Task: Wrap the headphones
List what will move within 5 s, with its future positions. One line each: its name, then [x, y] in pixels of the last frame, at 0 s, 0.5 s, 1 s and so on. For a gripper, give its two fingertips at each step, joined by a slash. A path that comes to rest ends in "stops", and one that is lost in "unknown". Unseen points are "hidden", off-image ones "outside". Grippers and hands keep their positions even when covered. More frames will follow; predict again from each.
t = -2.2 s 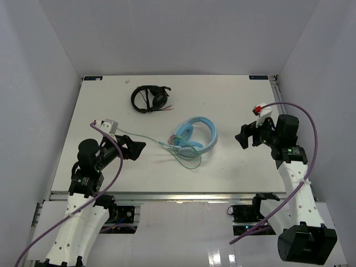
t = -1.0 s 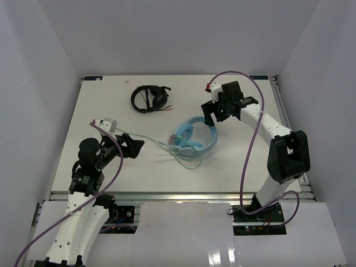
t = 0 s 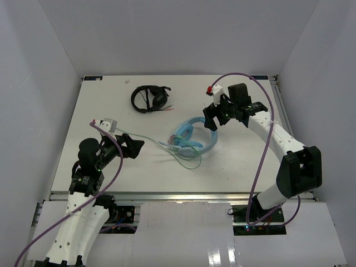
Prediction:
light blue headphones with green cable: [193, 139] [193, 139] [193, 139] [193, 128] [193, 112] [196, 110] [197, 112] [199, 114] [201, 116] [202, 119] [209, 122]
robot's left gripper: [127, 137]/[143, 141] [135, 139]/[148, 143] [142, 145]/[152, 143] [145, 149]/[154, 145] [153, 145]/[163, 140] [175, 138]/[188, 132] [166, 131]/[180, 129] [175, 133]/[177, 133] [139, 108]/[141, 107] [137, 124]/[146, 123] [126, 122]/[143, 122]
robot's right gripper: [205, 125]/[216, 115] [205, 129]/[214, 116] [204, 127]/[215, 117] [206, 125]/[208, 123] [215, 96]/[217, 95] [222, 93]/[224, 92] [220, 95]/[222, 94] [222, 100]/[224, 99] [226, 104]/[228, 103] [226, 107]/[228, 106] [229, 109]/[231, 108]

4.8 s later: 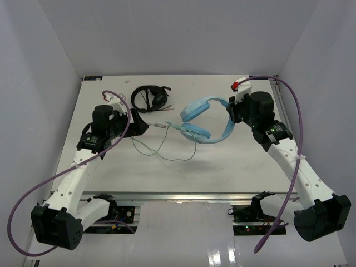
light blue headphones with green cable: [205, 121] [213, 124] [209, 127] [206, 129] [206, 128] [208, 128] [210, 133] [212, 153] [209, 162] [205, 159] [213, 147]
robot's left gripper: [130, 127]/[146, 125] [130, 127]/[146, 128] [156, 146]/[165, 156] [184, 160]/[194, 173] [186, 149]/[196, 157] [191, 142]/[191, 142] [168, 135]/[168, 135] [158, 122]/[158, 122] [171, 81]/[171, 81] [180, 57]/[180, 57] [161, 54]/[161, 54]
robot's right gripper: [228, 108]/[231, 107] [233, 113]/[235, 112] [230, 114]/[232, 113] [226, 116]/[228, 115] [225, 116]/[227, 115] [229, 115]/[231, 114] [230, 115]/[232, 114] [223, 129]/[224, 127] [216, 138]/[217, 136] [213, 134]/[214, 132] [228, 125]/[230, 123]

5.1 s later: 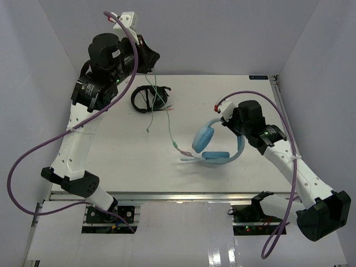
light blue headphones with green cable: [216, 144] [209, 140] [209, 133] [207, 112] [208, 91] [208, 80] [210, 64] [224, 53] [240, 52] [238, 91] [223, 98]
robot's left gripper: [158, 54]/[158, 54] [151, 42]/[151, 43] [142, 38]/[142, 38] [132, 67]/[132, 67] [166, 102]/[166, 102] [200, 150]/[200, 150] [231, 199]/[231, 199] [190, 148]/[190, 148] [172, 101]/[172, 102] [142, 56]/[142, 56] [174, 71]/[174, 71]
robot's right gripper: [230, 123]/[232, 121] [218, 117]/[220, 115] [221, 114]/[222, 112] [226, 96]/[228, 95] [234, 86]/[236, 86] [230, 82]/[232, 83] [232, 75]/[233, 76] [235, 59]/[235, 60] [235, 53]/[234, 54] [236, 75]/[235, 74] [221, 83]/[221, 82]

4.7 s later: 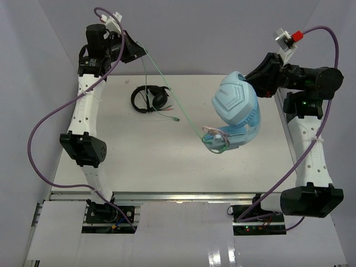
light blue headphones with green cable: [235, 113] [215, 88] [213, 97] [209, 116] [195, 133] [189, 135] [197, 129] [195, 119] [193, 98] [205, 77] [212, 71]
robot's left gripper: [145, 51]/[146, 51] [189, 89]/[189, 89] [191, 88]/[191, 88] [191, 85]/[191, 85] [164, 61]/[164, 61] [165, 62]/[165, 62] [165, 71]/[165, 71] [171, 80]/[171, 80] [171, 93]/[171, 93] [194, 109]/[194, 109] [204, 119]/[211, 122]
robot's right gripper: [234, 86]/[234, 84] [218, 73]/[218, 72] [205, 78]/[205, 77] [202, 92]/[201, 90] [194, 103]/[194, 101] [198, 110]/[199, 108] [213, 107]/[214, 105] [214, 98]/[215, 96] [214, 80]/[217, 78] [224, 70]/[226, 69] [235, 70]/[237, 71]

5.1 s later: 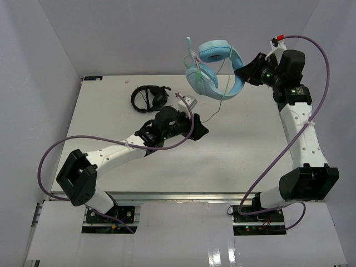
light blue headphones with green cable: [212, 70] [212, 75] [213, 77] [212, 81] [212, 83] [214, 83] [216, 85] [216, 103] [215, 120] [210, 129] [208, 121]
robot's left gripper: [200, 126]/[208, 130] [189, 133]/[199, 146] [186, 135]/[192, 150] [195, 129]/[199, 141] [197, 138]/[197, 138] [185, 138]/[185, 138] [180, 152]/[180, 152] [186, 131]/[186, 131] [185, 118]/[185, 118] [187, 110]/[187, 110] [190, 115]/[190, 115]
robot's right gripper: [236, 71]/[237, 72] [235, 76]/[236, 76] [236, 75]/[237, 76] [235, 78]/[236, 79] [234, 80]/[235, 80] [237, 80]/[239, 81] [241, 80]/[243, 80] [237, 97]/[239, 97] [235, 114]/[237, 114] [229, 119]/[231, 119] [229, 118]/[231, 118]

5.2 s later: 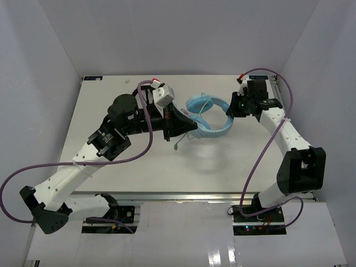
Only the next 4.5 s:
light blue headphones with green cable: [207, 117] [203, 109] [202, 105] [206, 112] [209, 119] [210, 110] [211, 109] [214, 117] [214, 137] [218, 151]
robot's left gripper: [198, 125]/[198, 125] [216, 160]/[216, 160] [209, 176]/[209, 176] [189, 164]/[189, 164] [188, 161]/[188, 161] [178, 179]/[178, 179] [169, 166]/[169, 166] [170, 151]/[170, 151] [170, 129]/[170, 129] [175, 118]/[175, 118]
robot's right gripper: [227, 113]/[229, 113] [223, 104]/[225, 104] [222, 104]/[223, 104] [229, 102]/[231, 102] [230, 116]/[232, 116] [231, 104]/[233, 104] [232, 102]/[233, 102] [230, 103]/[232, 102] [232, 112]/[233, 110] [228, 130]/[229, 128]

